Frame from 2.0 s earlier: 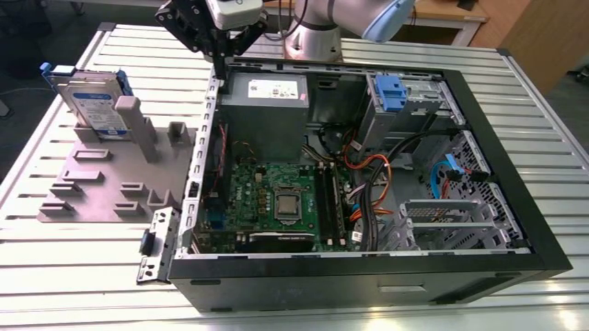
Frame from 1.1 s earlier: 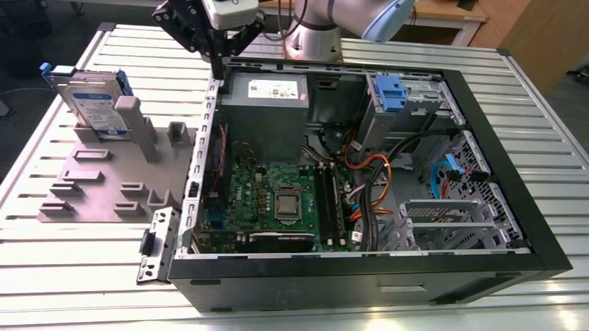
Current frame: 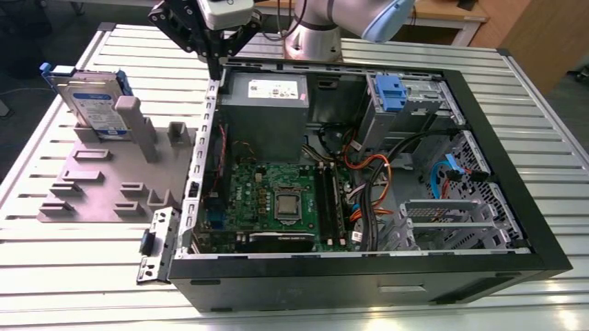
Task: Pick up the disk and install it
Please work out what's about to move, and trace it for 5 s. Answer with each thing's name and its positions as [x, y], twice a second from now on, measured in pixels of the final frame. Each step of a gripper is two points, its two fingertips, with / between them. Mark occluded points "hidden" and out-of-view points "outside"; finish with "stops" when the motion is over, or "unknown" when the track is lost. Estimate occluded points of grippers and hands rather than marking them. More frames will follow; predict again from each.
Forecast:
gripper: [219, 75]/[219, 75] [218, 75]/[217, 75] [216, 75]/[216, 75] [215, 75]/[214, 75] [214, 76]/[213, 76] [213, 74]/[213, 74] [213, 74]/[213, 74] [210, 73]/[210, 73] [208, 72]/[207, 72] stops

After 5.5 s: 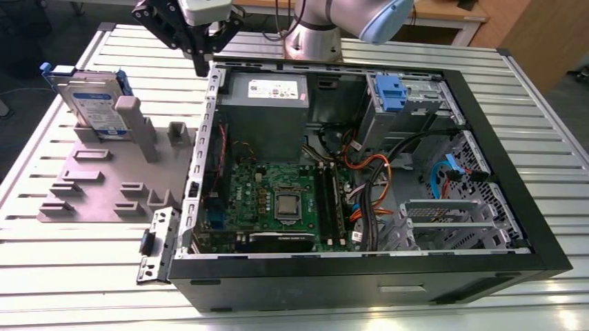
gripper: [205, 72]/[205, 72] [200, 72]/[199, 72] [196, 72]/[196, 72] [196, 72]/[195, 72] [194, 72]/[194, 72] [190, 72]/[190, 72] [189, 72]/[189, 72] [188, 72]/[187, 72] [187, 72]/[186, 72] stops

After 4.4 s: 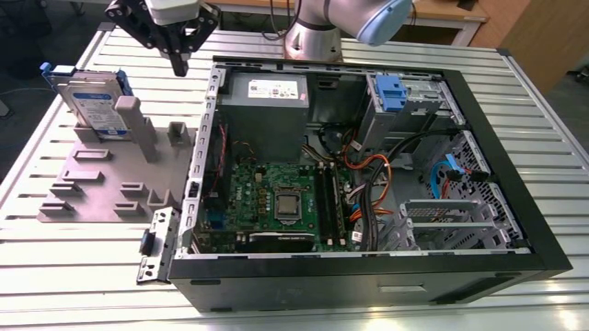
gripper: [184, 72]/[183, 72] [182, 72]/[182, 72] [182, 72]/[182, 71] [182, 72]/[182, 71] [181, 71]/[180, 71] [176, 71]/[176, 71] [173, 71]/[172, 71] [170, 71]/[170, 71] [168, 71]/[168, 71] stops

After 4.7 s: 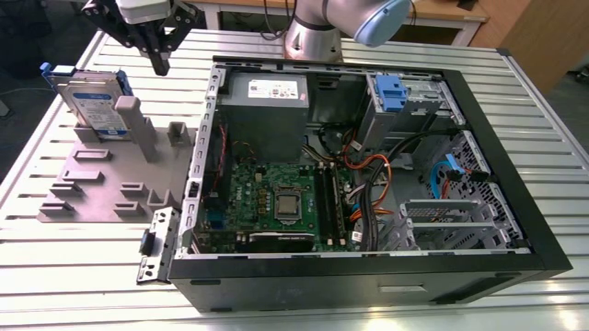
gripper: [166, 71]/[165, 71] [164, 71]/[164, 71] [162, 71]/[162, 71] [161, 71]/[161, 71] [160, 71]/[159, 71] [158, 71]/[158, 71] [157, 71]/[157, 71] [157, 71]/[156, 71] [157, 70]/[157, 70] [153, 68]/[153, 68] [147, 68]/[146, 68]

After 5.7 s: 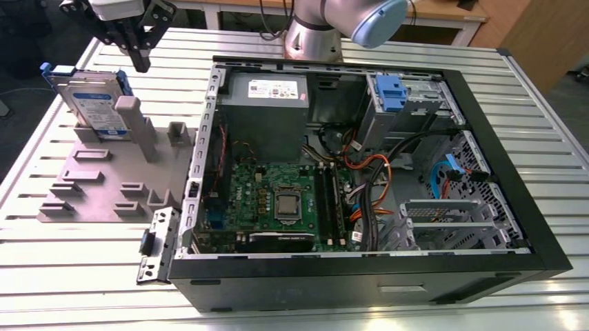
gripper: [146, 68]/[146, 68] [146, 68]/[146, 68] [144, 67]/[144, 67] [140, 66]/[139, 66] [139, 66]/[138, 66] [138, 66]/[138, 66] [136, 66]/[136, 66] [133, 66]/[133, 66] stops

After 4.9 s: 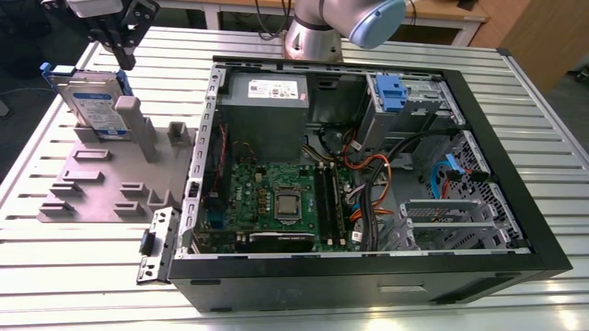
gripper: [131, 66]/[131, 66] [124, 65]/[124, 65] [116, 64]/[115, 64] [108, 64]/[108, 64] [101, 63]/[100, 63] [98, 63]/[98, 63] [98, 63]/[97, 63] [93, 62]/[93, 62] [89, 63]/[88, 63] [82, 63]/[81, 63] [74, 62]/[73, 62]

